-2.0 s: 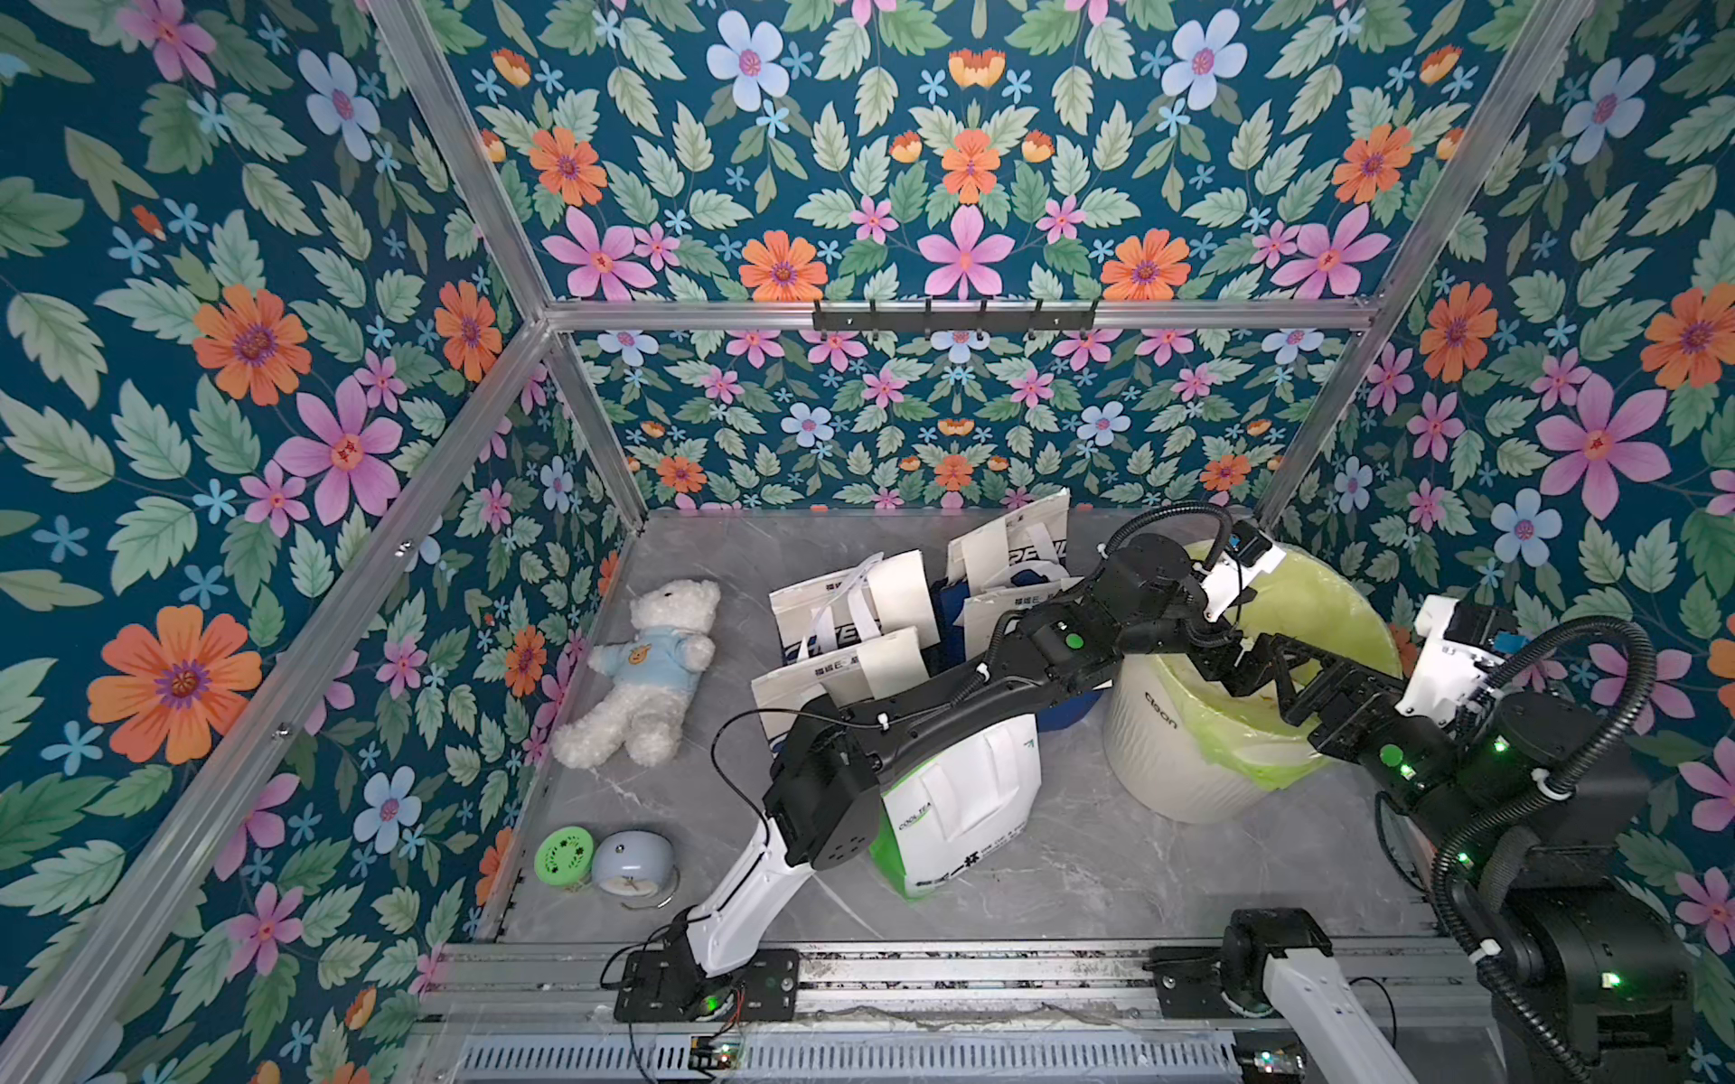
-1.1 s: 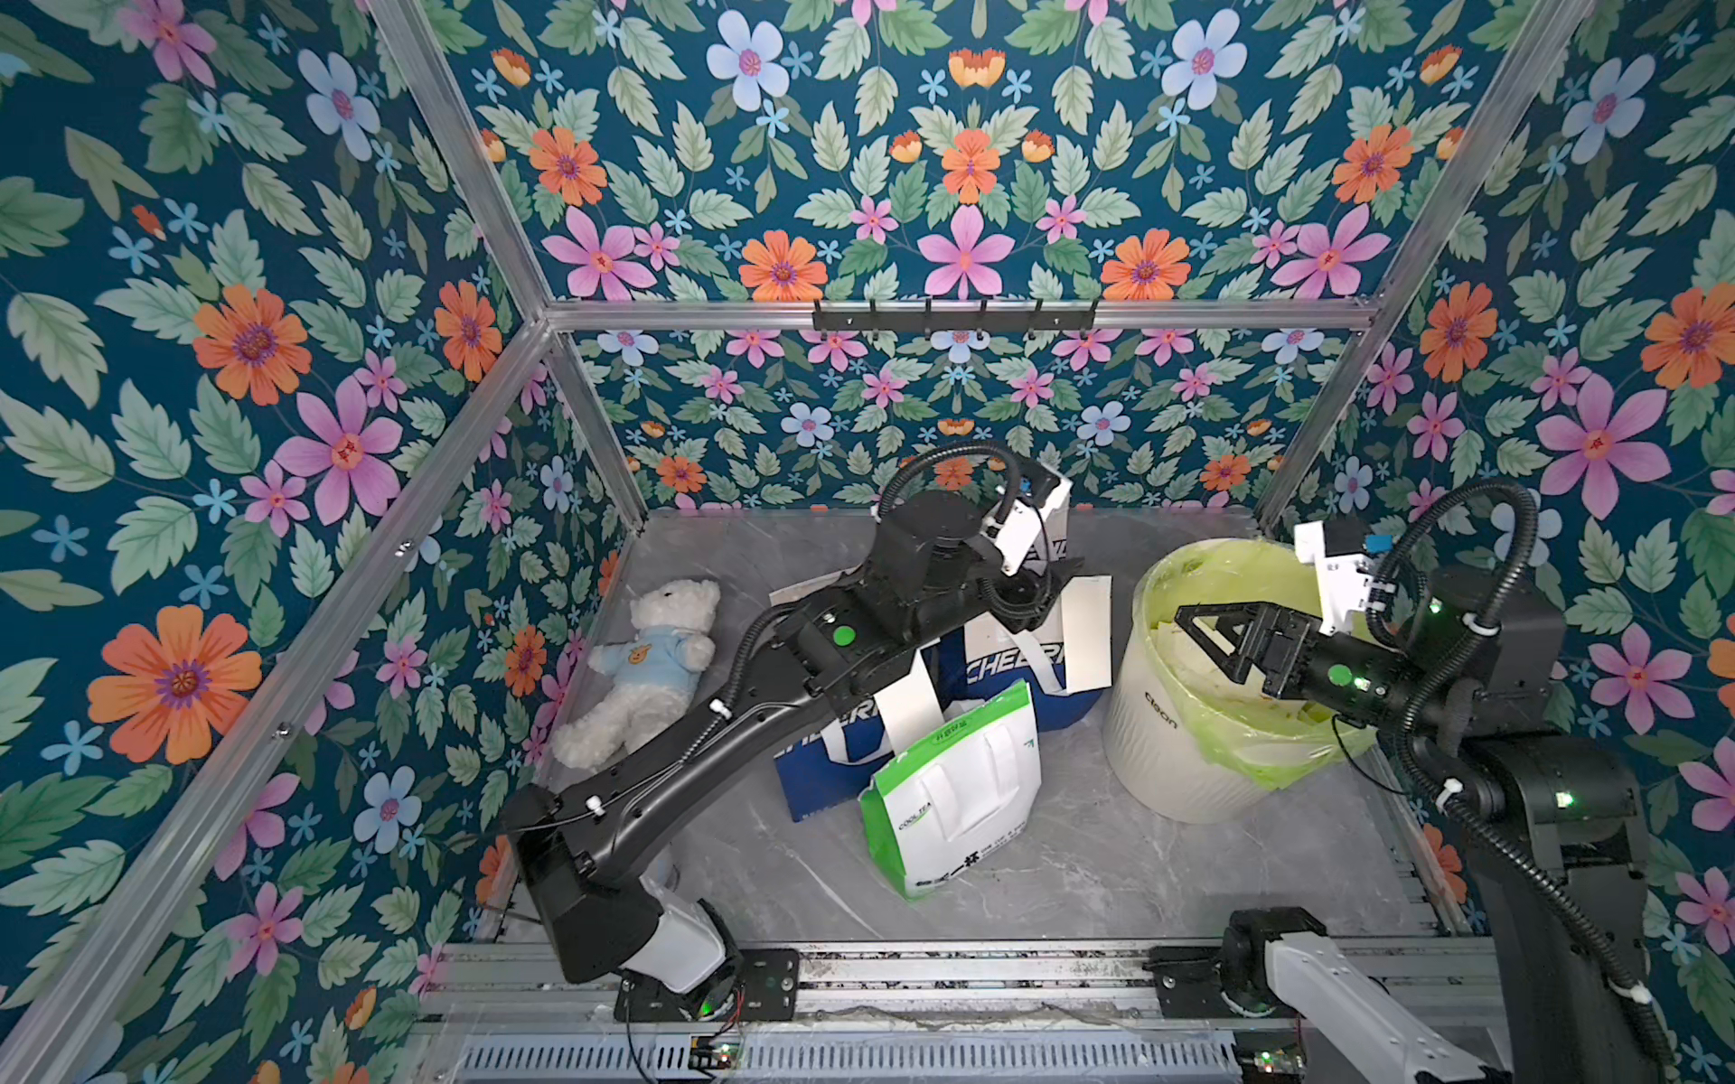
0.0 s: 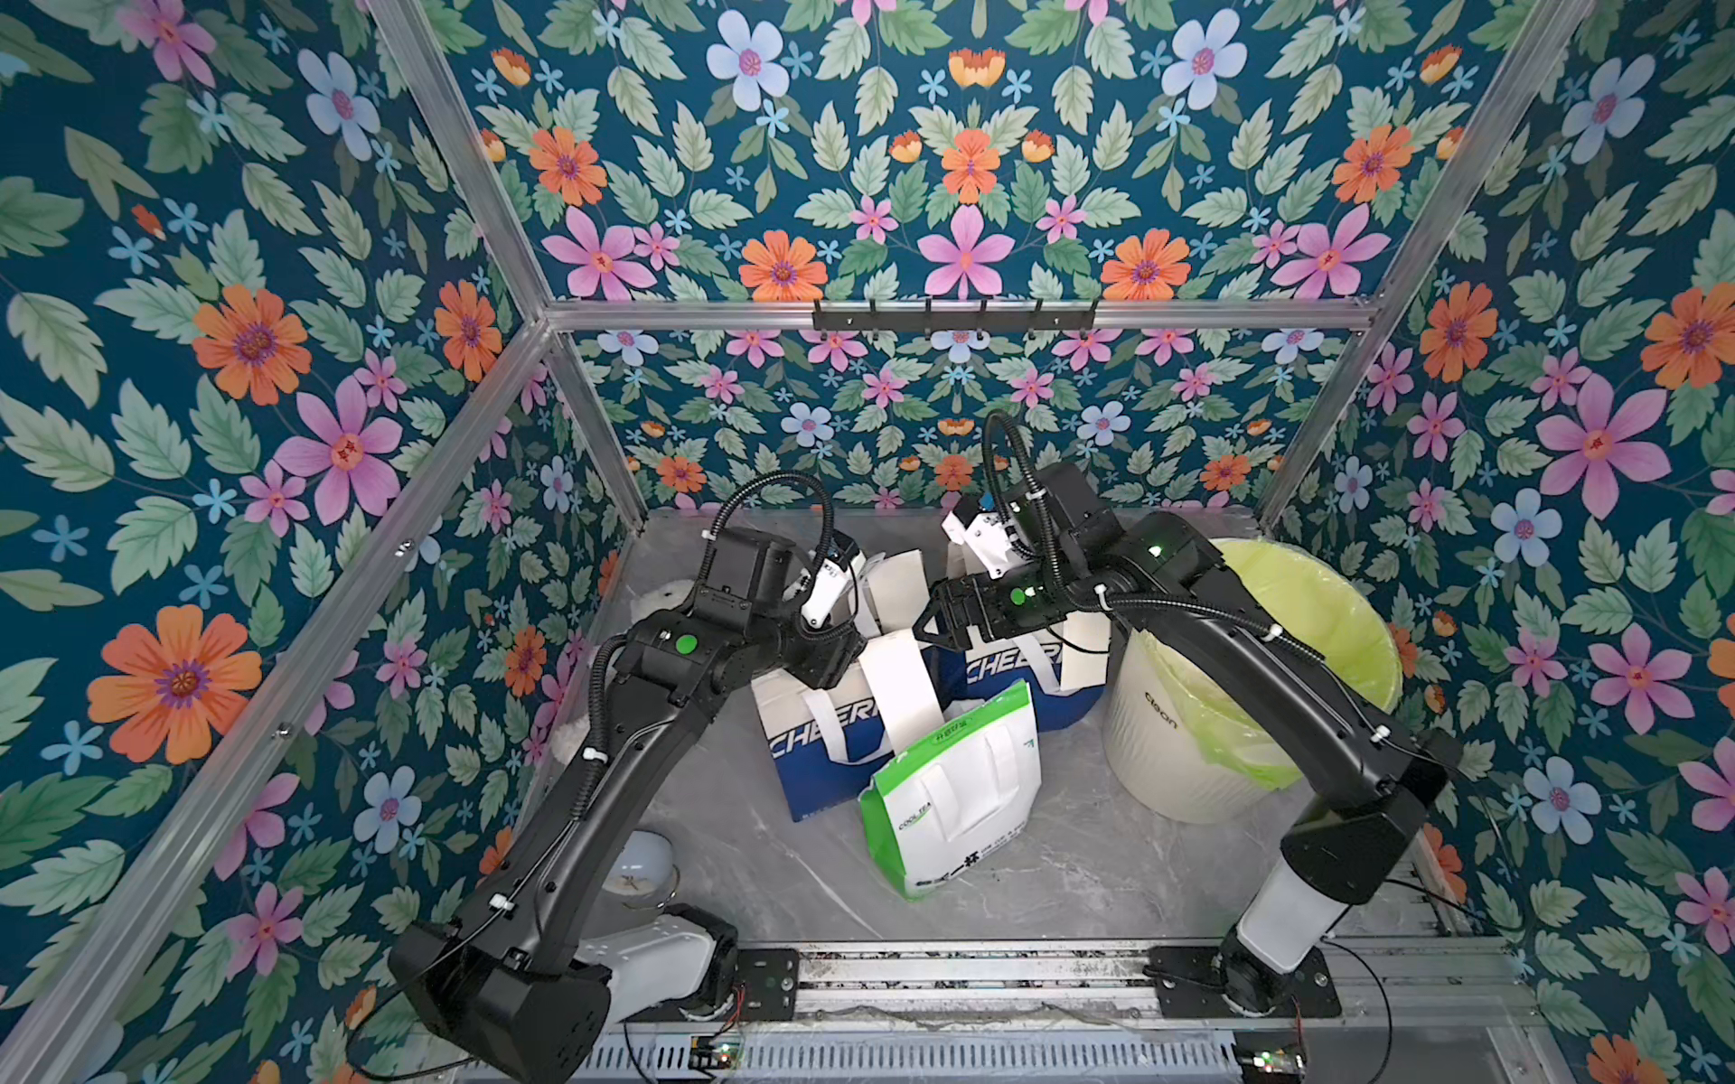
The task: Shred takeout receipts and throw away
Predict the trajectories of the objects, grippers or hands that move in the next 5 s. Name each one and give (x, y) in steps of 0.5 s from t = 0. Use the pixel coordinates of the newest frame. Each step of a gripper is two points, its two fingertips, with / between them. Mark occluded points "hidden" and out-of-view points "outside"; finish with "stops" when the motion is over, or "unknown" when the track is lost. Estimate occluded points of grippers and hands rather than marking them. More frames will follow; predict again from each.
white paper receipt: (903, 694) (903, 696) (904, 695) (898, 689) (891, 679) (894, 669) (903, 658) (937, 644) (998, 640) (1063, 656) (1084, 667)
robot's left gripper: (829, 621)/(867, 647) (833, 647)/(863, 671) (837, 664)/(854, 678) (847, 660)/(861, 671) (851, 660)/(864, 670) (852, 661)/(863, 669) (852, 666)/(862, 673) (824, 646)/(873, 678) (809, 604)/(873, 649) (922, 553)/(948, 585) (1053, 594)/(1066, 618)
robot's right gripper: (919, 632)/(973, 619) (903, 667)/(957, 652) (884, 667)/(932, 653) (856, 675)/(903, 658) (885, 655)/(895, 652) (891, 649)/(893, 648) (897, 623)/(898, 623) (941, 591)/(942, 591) (1004, 605)/(1005, 605) (1069, 626)/(1070, 626) (1088, 641)/(1089, 640)

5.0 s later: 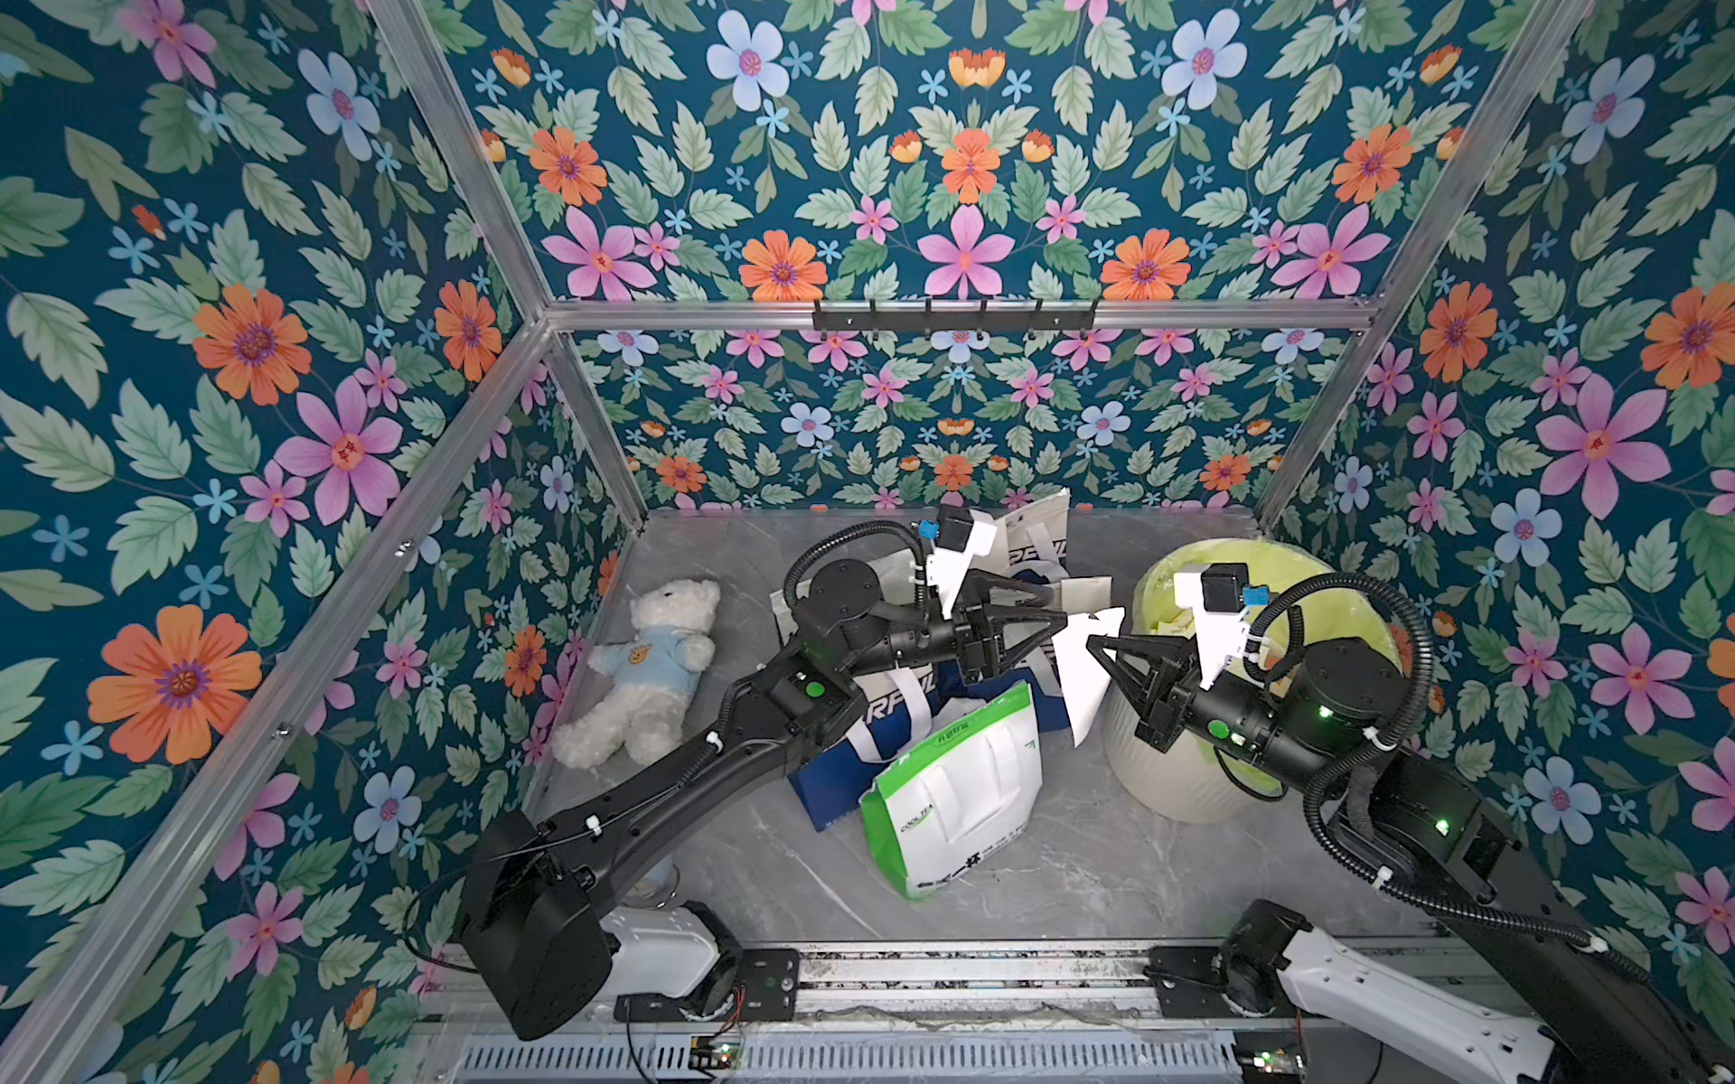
white paper receipt: (1084, 667) (1082, 667) (1076, 664) (1049, 702) (1036, 713) (1036, 721) (1046, 699) (1043, 699) (1038, 710) (1029, 715) (1019, 707)
robot's left gripper: (1053, 594)/(1066, 618) (1073, 603)/(1080, 617) (1071, 618)/(1071, 619) (1053, 662)/(1053, 662) (1037, 674)/(1037, 675) (1037, 674)/(1037, 674) (1033, 661)/(1041, 688) (1043, 662)/(1047, 677) (1043, 672)/(1043, 673) (1040, 672)/(1040, 673) (1029, 672)/(1029, 672)
robot's right gripper: (1088, 641)/(1089, 640) (1083, 635)/(1084, 635) (1073, 635)/(1087, 625) (1061, 663)/(1099, 616) (1055, 696)/(1064, 675) (1048, 689)/(1053, 678) (1051, 678)/(1051, 677) (1051, 674)/(1051, 673) (1049, 673)/(1051, 671) (1038, 669)/(1041, 665) (1035, 659)/(1036, 658)

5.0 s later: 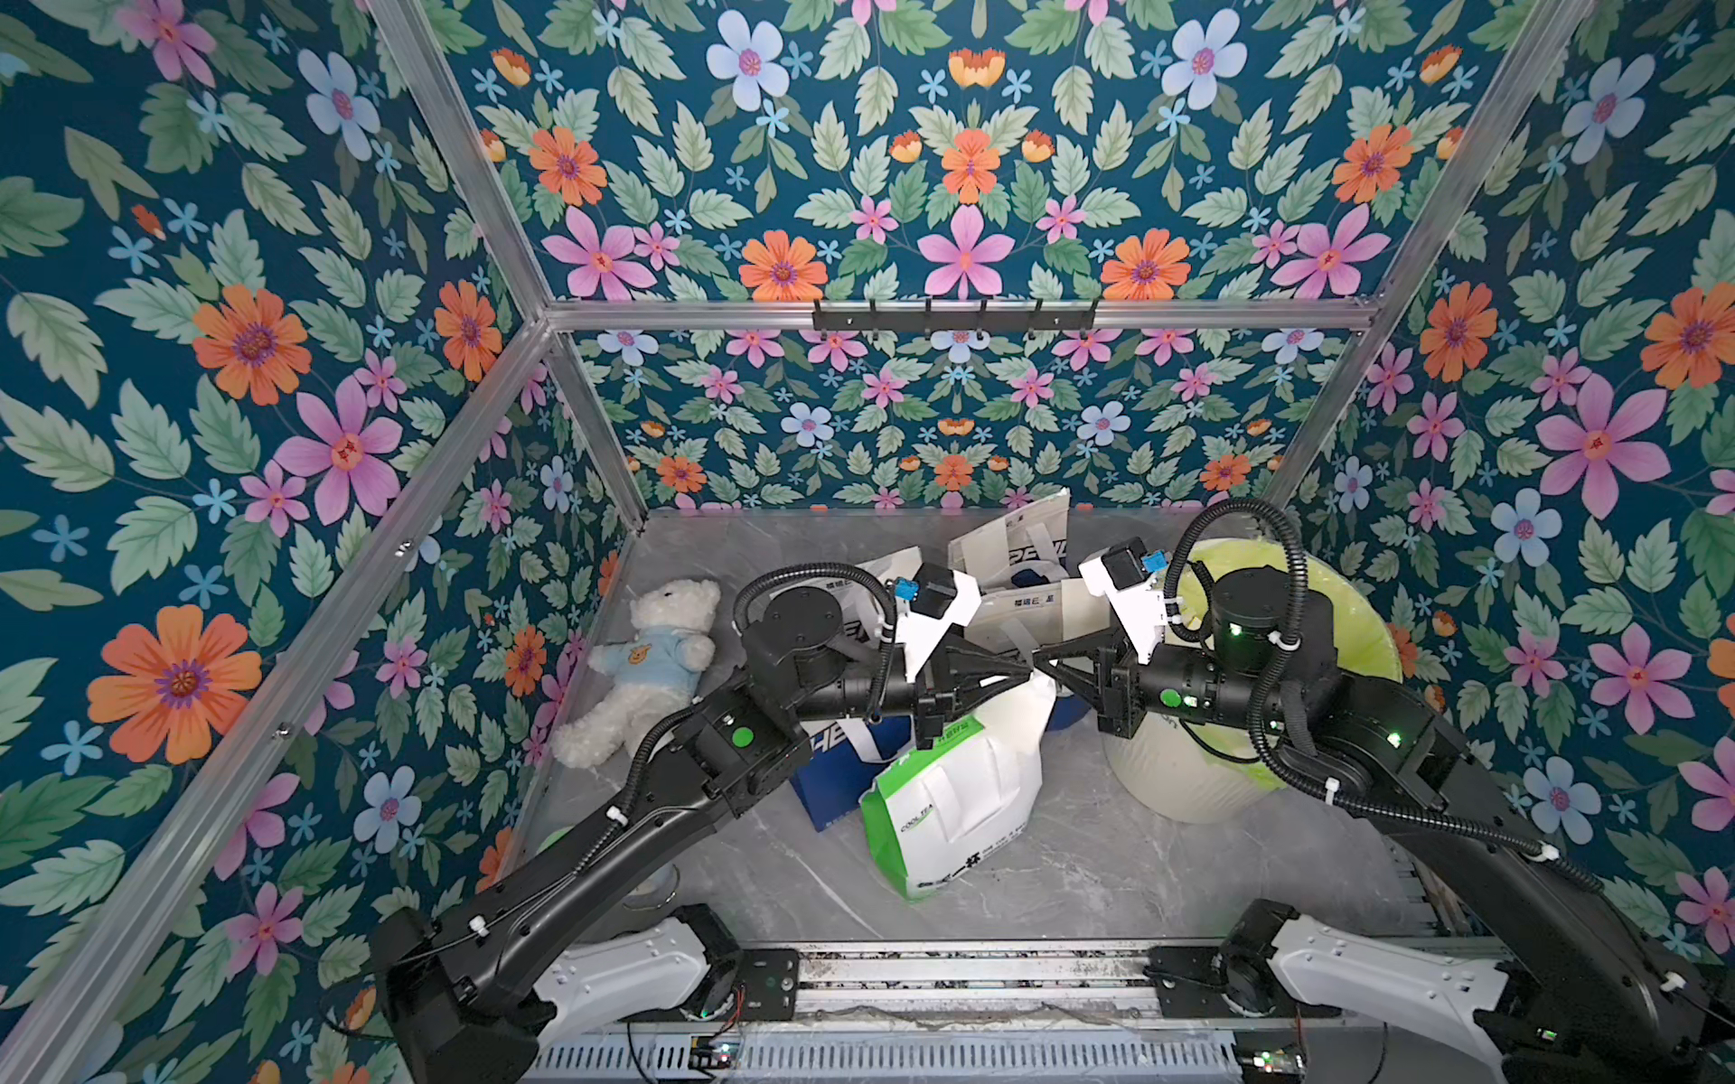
white paper receipt: (1019, 707) (1019, 667) (971, 721) (982, 707) (1012, 685) (1038, 655) (1036, 640) (1033, 631) (1049, 680) (1056, 714) (1053, 717)
robot's left gripper: (1029, 672)/(1029, 672) (1002, 677)/(1002, 677) (970, 673)/(970, 673) (981, 663)/(981, 664) (1006, 633)/(1007, 633) (1009, 599)/(1009, 599) (997, 583)/(997, 584) (984, 570)/(1023, 612) (1008, 608)/(1033, 693) (1050, 638)/(1057, 688) (1056, 660)/(1057, 687)
robot's right gripper: (1035, 659)/(1036, 658) (1078, 617)/(1079, 617) (1284, 585)/(1285, 586) (1245, 614)/(1289, 638) (1194, 599)/(1243, 612) (1086, 638)/(1096, 620) (1048, 632)/(1051, 625) (1057, 637)/(1057, 637) (1070, 685)/(1070, 685) (1062, 705)/(1062, 704) (1067, 699)/(1067, 699)

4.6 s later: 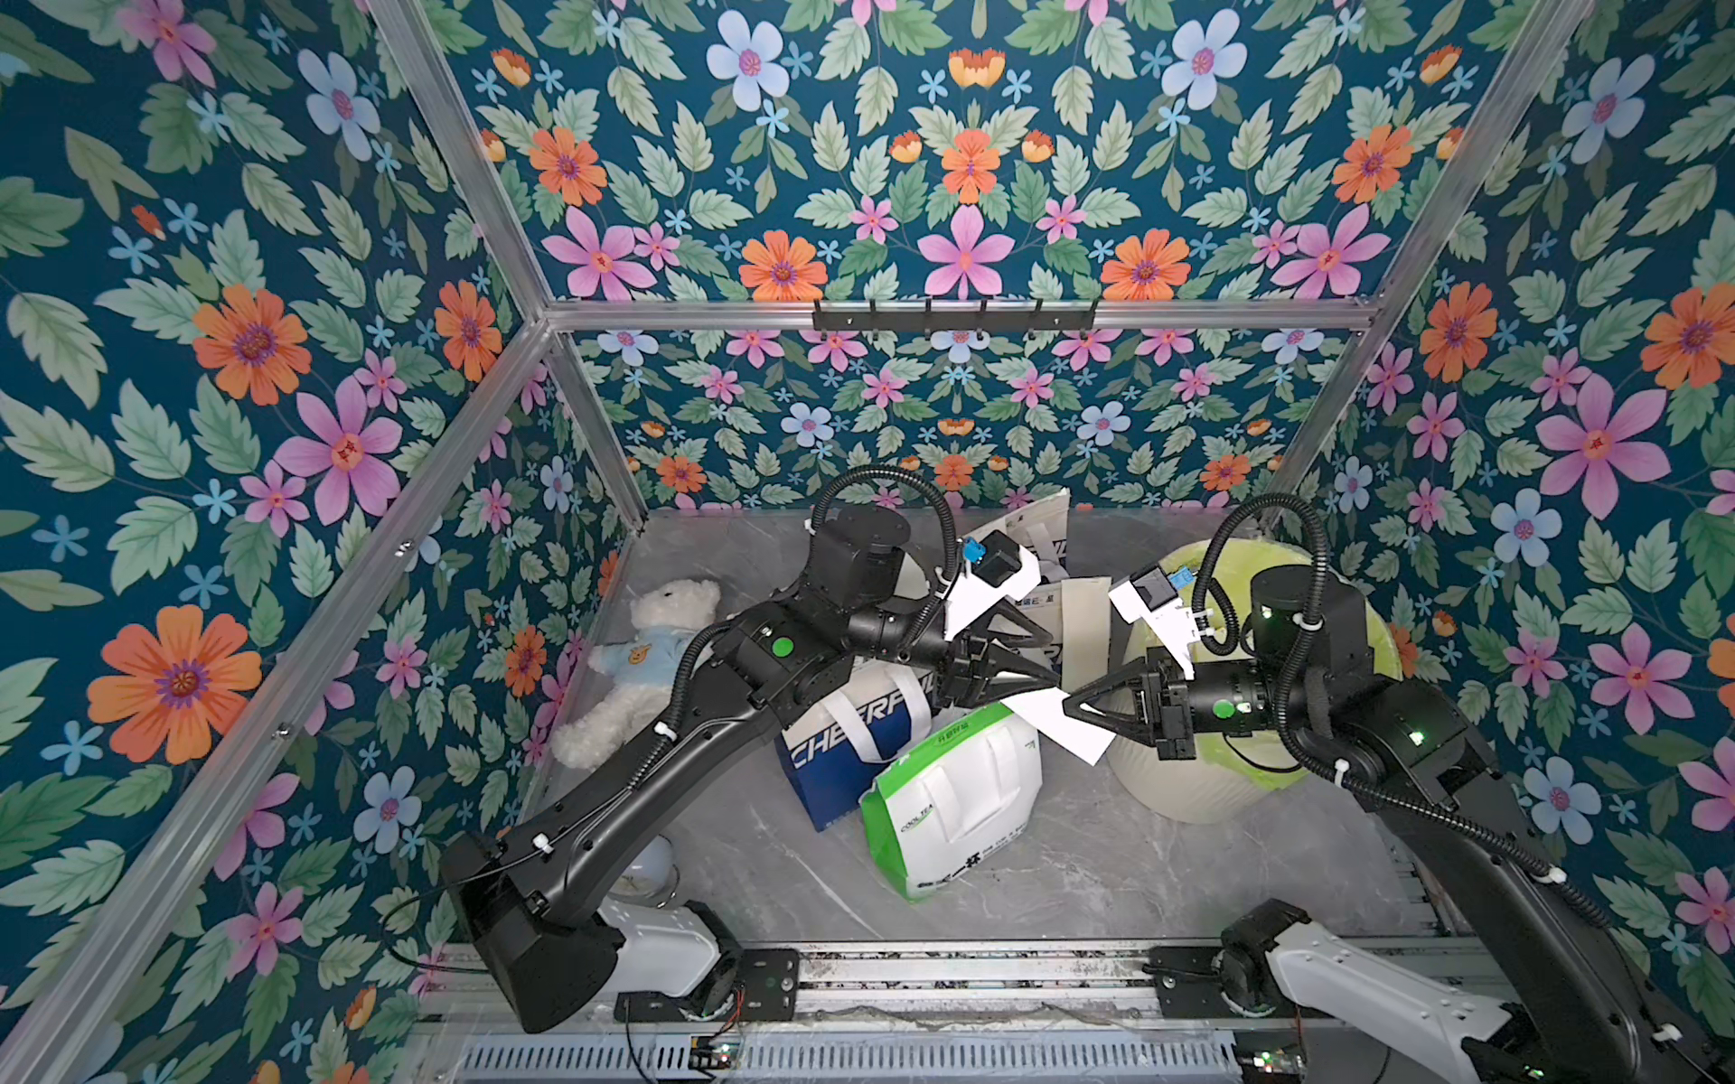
white paper receipt: (1057, 721) (1052, 715) (1046, 710) (1041, 705) (1047, 695) (1049, 689) (1047, 691) (1039, 696) (1029, 695) (1076, 639) (1152, 615)
robot's left gripper: (1054, 643)/(1058, 682) (1055, 663)/(1057, 689) (1054, 677)/(1054, 677) (1045, 683)/(1045, 683) (1044, 665)/(1045, 665) (1045, 666)/(1046, 666) (1046, 666)/(1046, 666) (1057, 698)/(1057, 699) (1027, 680)/(1027, 681) (1082, 617)/(1082, 618) (1199, 593)/(1199, 593)
robot's right gripper: (1064, 705)/(1064, 704) (1068, 699)/(1068, 698) (1067, 695)/(1067, 694) (1061, 697)/(1069, 682) (1052, 689)/(1057, 676) (1051, 679)/(1056, 666) (1050, 669)/(1050, 669) (1051, 648)/(1052, 648) (1189, 584)/(1189, 584) (1199, 605)/(1244, 632) (1264, 608)/(1318, 633)

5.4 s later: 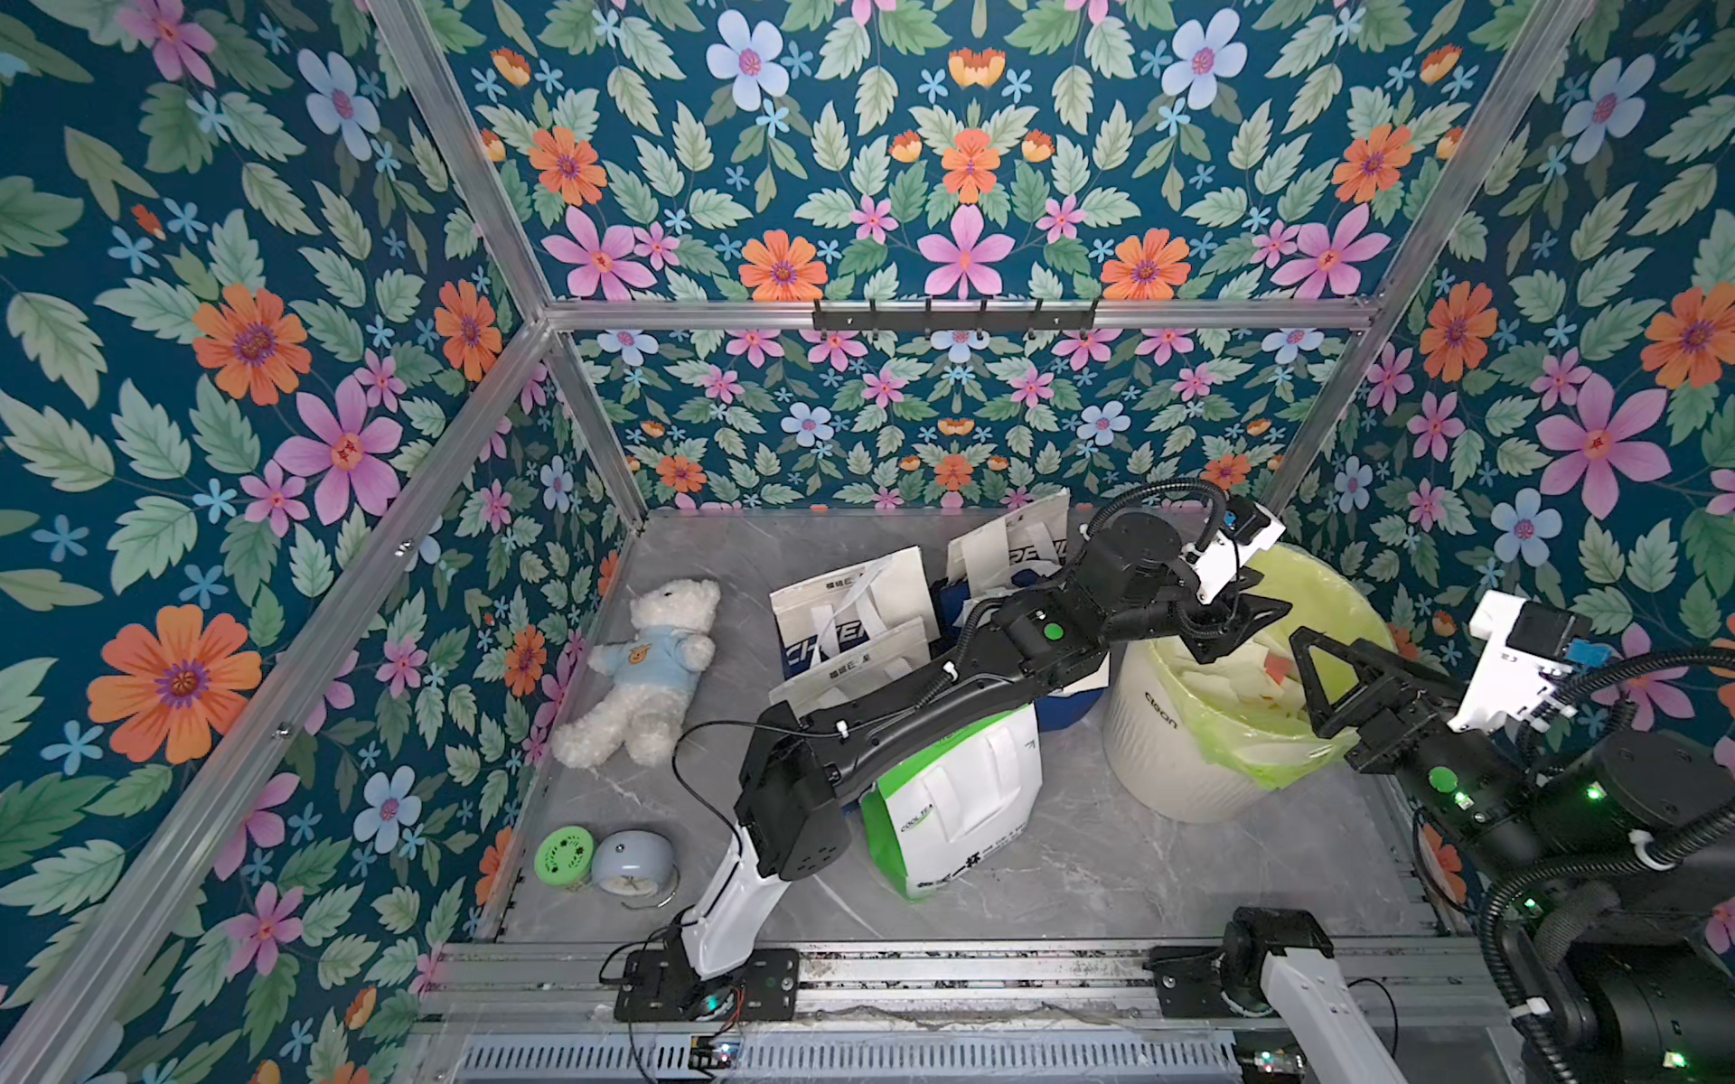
white bin with green liner: (1250, 680) (1250, 680) (1251, 679) (1259, 674) (1275, 663) stops
robot's left gripper: (1260, 575)/(1285, 604) (1204, 546)/(1263, 615) (998, 537)/(1053, 602) (1015, 574)/(1054, 625) (1019, 583)/(1047, 618) (1012, 605)/(1032, 631) (1020, 617)/(1021, 619) stops
robot's right gripper: (1298, 630)/(1349, 642) (1260, 638)/(1305, 646) (1173, 654)/(1195, 659) (1082, 705)/(1127, 710) (1092, 674)/(1145, 678) (1070, 626)/(1128, 629) (1053, 608)/(1112, 608) (1074, 615)/(1120, 612) (1044, 611)/(1105, 607) (1058, 622)/(1107, 618) (1072, 609)/(1097, 608)

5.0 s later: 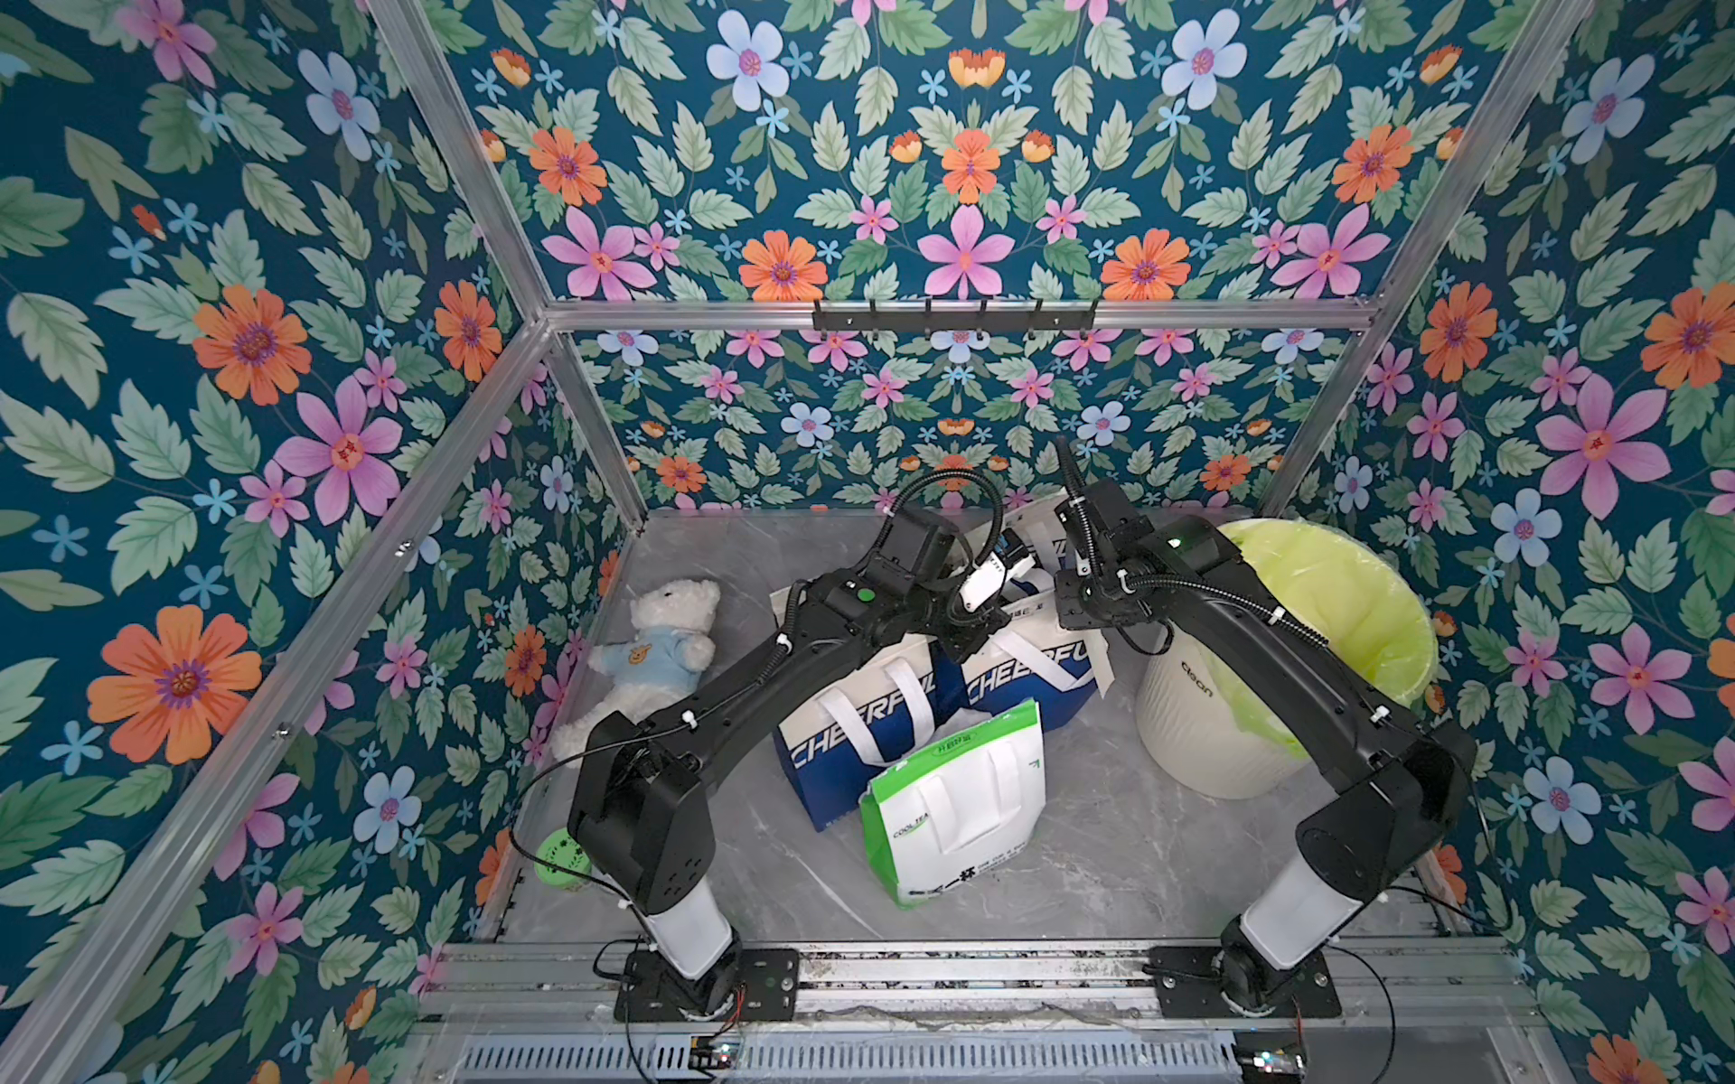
white paper receipt: (1093, 642) (1087, 645) (1109, 634) (1118, 618) (1130, 602) (1144, 601) (1155, 608) (1152, 623) (1147, 623) (1111, 615) (1113, 632)
robot's left gripper: (1008, 623)/(1009, 624) (1007, 625)/(1008, 626) (1005, 624)/(1006, 626) (1005, 624)/(1006, 626) (1004, 627)/(1005, 628) (982, 566)/(1027, 627) (1097, 598)/(1142, 661) (1131, 614)/(1180, 662) (1139, 619)/(1139, 620) (1095, 640)/(1096, 641) (1101, 659)/(1102, 659)
robot's right gripper: (1072, 609)/(1097, 608) (1069, 592)/(1100, 591) (1073, 602)/(1091, 600) (1090, 588)/(1092, 588) (1125, 560)/(1127, 560) (1156, 555)/(1159, 555) (1165, 564)/(1167, 565) (1168, 575)/(1170, 576) (1147, 579)/(1160, 584) (1172, 572)/(1235, 596) (1131, 598)/(1150, 589)

